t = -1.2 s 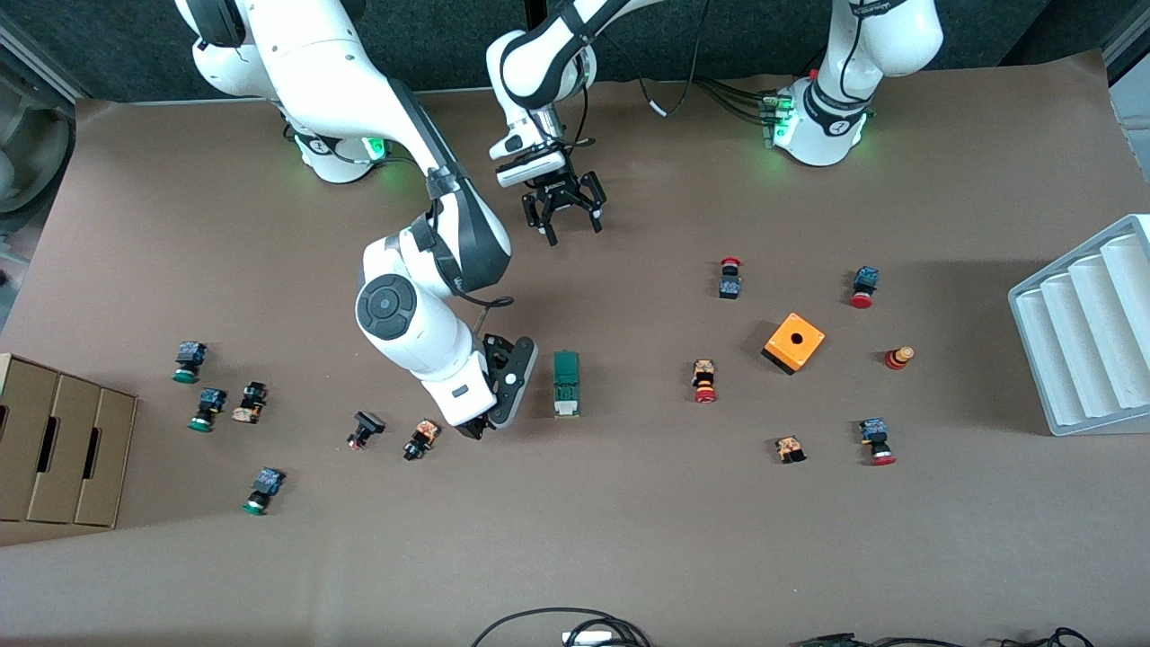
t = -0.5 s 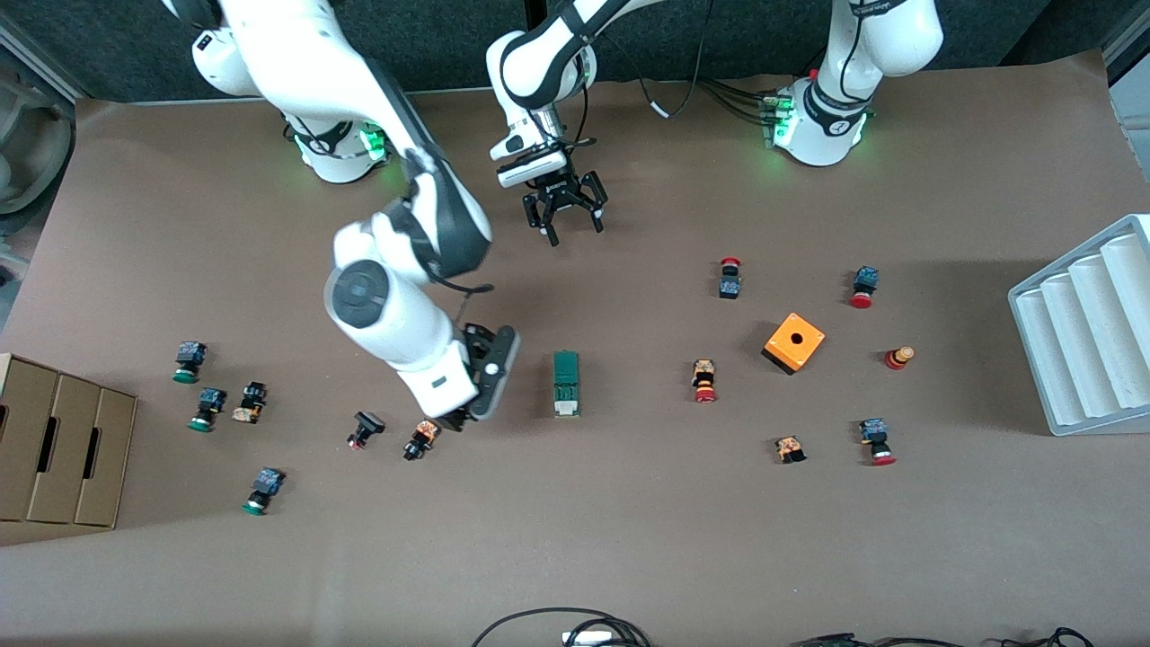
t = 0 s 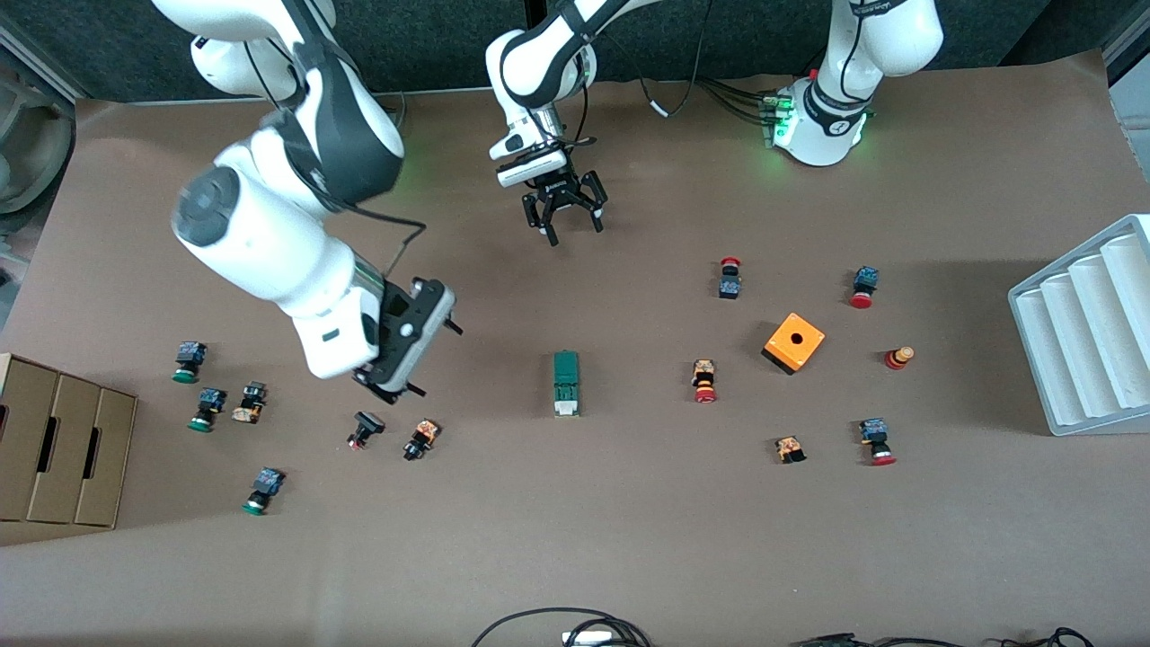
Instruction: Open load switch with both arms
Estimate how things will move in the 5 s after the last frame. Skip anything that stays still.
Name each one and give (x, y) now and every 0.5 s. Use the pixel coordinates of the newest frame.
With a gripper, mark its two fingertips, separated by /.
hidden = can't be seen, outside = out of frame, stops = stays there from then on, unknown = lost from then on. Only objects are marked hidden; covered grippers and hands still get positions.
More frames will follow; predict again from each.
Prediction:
robot's left gripper: (558, 247)/(599, 234) (560, 252)/(603, 239) (574, 265)/(620, 254) (601, 279)/(652, 272) (660, 296)/(722, 292) (758, 293)/(829, 290) (863, 269)/(936, 267) (939, 258)/(1010, 259) (946, 251)/(1015, 250) stops
robot's right gripper: (421, 391)/(456, 335) (346, 367)/(399, 325) (231, 356)/(288, 329) (126, 352)/(191, 336) (63, 349)/(132, 340) (82, 352)/(151, 341) (89, 352)/(158, 341) (85, 352)/(152, 342) (73, 351)/(139, 342) (78, 354)/(146, 343) (81, 352)/(148, 347)

